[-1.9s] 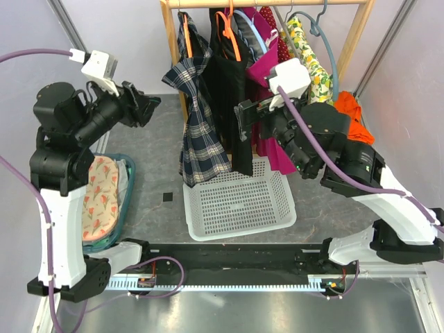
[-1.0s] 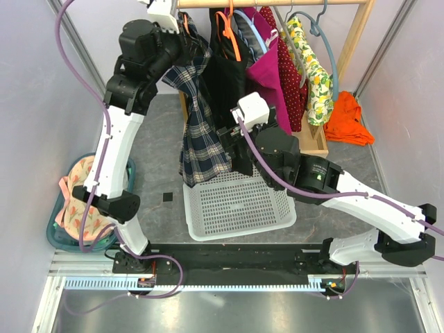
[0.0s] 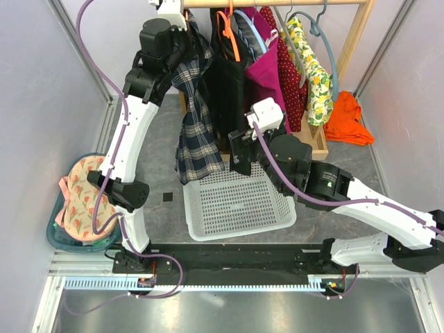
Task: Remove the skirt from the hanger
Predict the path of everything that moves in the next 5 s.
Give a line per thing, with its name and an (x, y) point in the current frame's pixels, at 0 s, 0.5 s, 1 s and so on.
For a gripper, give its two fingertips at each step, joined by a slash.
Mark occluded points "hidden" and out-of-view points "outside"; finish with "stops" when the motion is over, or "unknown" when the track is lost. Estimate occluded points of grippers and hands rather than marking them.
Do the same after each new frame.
robot's left gripper: (194, 40)/(194, 40) (176, 18)/(179, 18) (198, 49)/(203, 49) (195, 49)/(205, 48) (197, 49)/(197, 49) (190, 29)/(190, 29) (192, 34)/(195, 33) (191, 41)/(201, 41) (195, 48)/(206, 48) (182, 37)/(194, 36) (187, 49)/(199, 47)
robot's right gripper: (232, 134)/(259, 122) (232, 141)/(259, 129) (235, 142)/(263, 131) (239, 143)/(267, 132) (241, 142)/(269, 131) (242, 142)/(269, 133) (241, 144)/(269, 134) (231, 143)/(259, 133) (232, 146)/(260, 136) stops

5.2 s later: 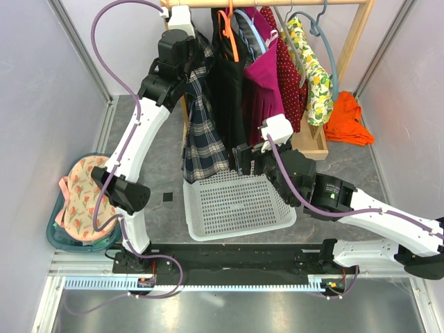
navy plaid skirt: (201, 112) (198, 108) (184, 125) (160, 169) (149, 190) (149, 190) (160, 181) (197, 157) (192, 159) (210, 157) (212, 141)
orange hanger with metal hook: (191, 42) (194, 38) (186, 58) (173, 102) (170, 135) (172, 135) (174, 132) (176, 127) (171, 135) (179, 135) (161, 128)
black pleated skirt: (228, 90) (228, 90) (228, 90) (230, 89) (229, 89) (229, 89) (229, 87) (231, 79) (228, 78) stops
magenta pleated skirt: (265, 90) (265, 90) (265, 90) (265, 90) (265, 90) (265, 90) (266, 90) (272, 86) stops
robot's left gripper: (190, 49)/(197, 49) (193, 44)/(193, 44) (178, 50)/(178, 50) (168, 117)/(168, 117) (154, 149)/(154, 149) (157, 150)/(157, 150) (160, 149)/(160, 149) (167, 144)/(167, 144) (175, 142)/(175, 142) (191, 133)/(191, 133) (165, 113)/(165, 113)
robot's right gripper: (234, 149)/(262, 138) (235, 152)/(263, 141) (238, 152)/(265, 142) (234, 134)/(263, 125) (209, 124)/(237, 118) (203, 130)/(213, 128) (212, 125)/(212, 125) (228, 95)/(228, 95) (204, 101)/(204, 101) (190, 129)/(190, 129) (227, 126)/(227, 126)

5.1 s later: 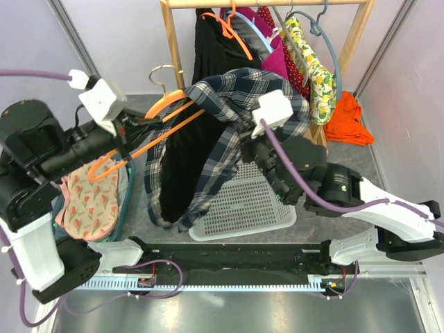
navy plaid skirt: (212, 138) (260, 155) (283, 161) (235, 173) (230, 197) (221, 201) (219, 204) (230, 207) (230, 207) (232, 208) (234, 209)
orange hanger with metal hook: (156, 127) (154, 155) (138, 137) (143, 120) (157, 98) (168, 78) (173, 65) (180, 62) (177, 57) (183, 57) (187, 60)
black pleated skirt: (225, 76) (228, 79) (229, 81) (228, 83) stops
white perforated basket: (239, 200) (239, 200) (239, 200) (239, 200) (239, 200) (229, 200) (224, 204) (234, 208) (235, 208) (238, 209) (241, 210)
magenta pleated skirt: (273, 85) (270, 87) (267, 89) stops
robot's left gripper: (160, 119)/(160, 119) (142, 161)/(142, 161) (127, 138)/(127, 138) (145, 119)/(145, 119) (160, 90)/(160, 90) (177, 73)/(177, 73) (176, 58)/(176, 58) (180, 52)/(180, 52) (175, 46)/(175, 46) (182, 49)/(182, 49) (165, 45)/(195, 46)
robot's right gripper: (238, 121)/(238, 121) (321, 76)/(321, 76) (280, 82)/(280, 82) (233, 138)/(233, 138) (245, 189)/(245, 189) (230, 212)/(230, 212) (231, 213)/(231, 213) (242, 218)/(242, 218) (242, 218)/(242, 218) (246, 218)/(246, 218) (247, 219)/(249, 219)

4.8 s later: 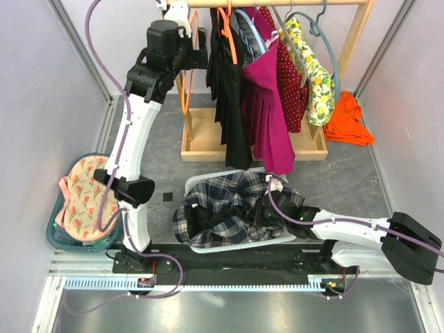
orange hanger with metal hook: (189, 59) (185, 61) (189, 61) (188, 60) (188, 59) (189, 58) (190, 52) (192, 48) (188, 55) (186, 59) (192, 59)
black pleated skirt: (230, 85) (230, 85) (230, 85) (223, 85) (217, 85) (216, 87) (193, 102) (178, 138) (179, 164) (178, 172) (177, 173)
orange all-plastic hanger: (228, 32) (228, 32) hidden hidden hidden hidden (189, 36) (201, 83) (200, 114) (199, 125) (198, 126)
magenta pleated skirt: (265, 90) (265, 90) (265, 90) (262, 90) (259, 90) (258, 90) (255, 89) stops
robot's left gripper: (175, 51)/(203, 52) (179, 24)/(213, 29) (225, 46)/(256, 51) (220, 45)/(237, 46) (220, 43)/(222, 44) (221, 42)/(223, 42) (190, 46)/(193, 46) (189, 102)/(190, 104) (174, 132)/(175, 134) (171, 138)/(172, 140) (169, 139)/(170, 141)
robot's right gripper: (247, 219)/(247, 219) (247, 219)/(251, 219) (239, 220)/(253, 219) (240, 211)/(256, 208) (243, 190)/(259, 185) (246, 188)/(263, 183) (247, 186)/(264, 181) (258, 148)/(278, 144) (269, 120)/(289, 118) (261, 113)/(280, 112) (254, 106)/(273, 107)

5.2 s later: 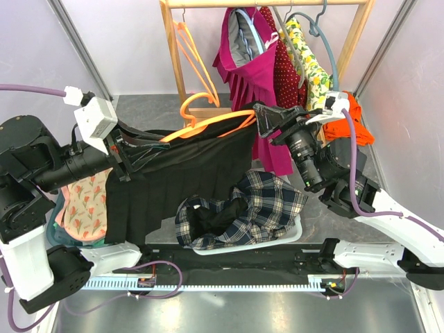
black pleated skirt: (176, 173) (178, 170) (197, 155) (207, 159) (216, 164) (238, 157) (277, 150) (267, 175) (242, 197) (225, 212) (224, 211)
orange all-plastic hanger: (198, 126) (195, 131) (198, 142) (197, 138) (186, 136) (145, 122) (105, 96) (136, 88) (170, 75) (185, 68) (176, 63)
robot's left gripper: (169, 140)/(170, 142) (166, 141)/(167, 143) (185, 149)/(186, 151) (197, 139)/(198, 141) (163, 133)/(164, 135) (119, 142)/(121, 144) (72, 117)/(75, 119) (132, 96)/(134, 97) (162, 54)/(164, 54) (184, 57)/(186, 58) (158, 61)/(160, 61)
robot's right gripper: (256, 105)/(270, 106) (255, 103)/(256, 103) (247, 78)/(247, 78) (223, 83)/(223, 83) (229, 95)/(229, 95) (280, 89)/(280, 89) (309, 88)/(309, 88) (243, 125)/(243, 125) (220, 179)/(220, 179) (230, 198)/(230, 198) (228, 197)/(228, 197)

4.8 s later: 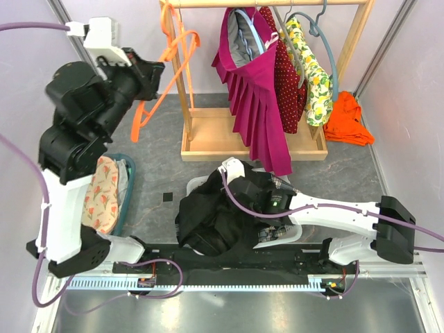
orange all-plastic hanger: (166, 69) (190, 55) (200, 48) (197, 48) (200, 48) (200, 49) (197, 49) (197, 49) stops
robot's left gripper: (160, 64)/(162, 64) (185, 42)/(187, 42) (197, 29)/(199, 29) (190, 30)/(192, 30) (192, 44)/(199, 43) (187, 40)/(217, 40) (187, 49)/(218, 60) (135, 85)/(167, 109) (155, 95)/(184, 118) (158, 93)/(187, 114) (155, 90)/(185, 112)
robot's right gripper: (228, 196)/(228, 196) (228, 199)/(228, 199) (230, 205)/(230, 205) (231, 206)/(231, 206) (235, 205)/(235, 205) (235, 207)/(235, 207) (227, 196)/(250, 187) (225, 98)/(257, 89) (245, 30)/(274, 25) (245, 37)/(270, 30) (254, 46)/(258, 45)

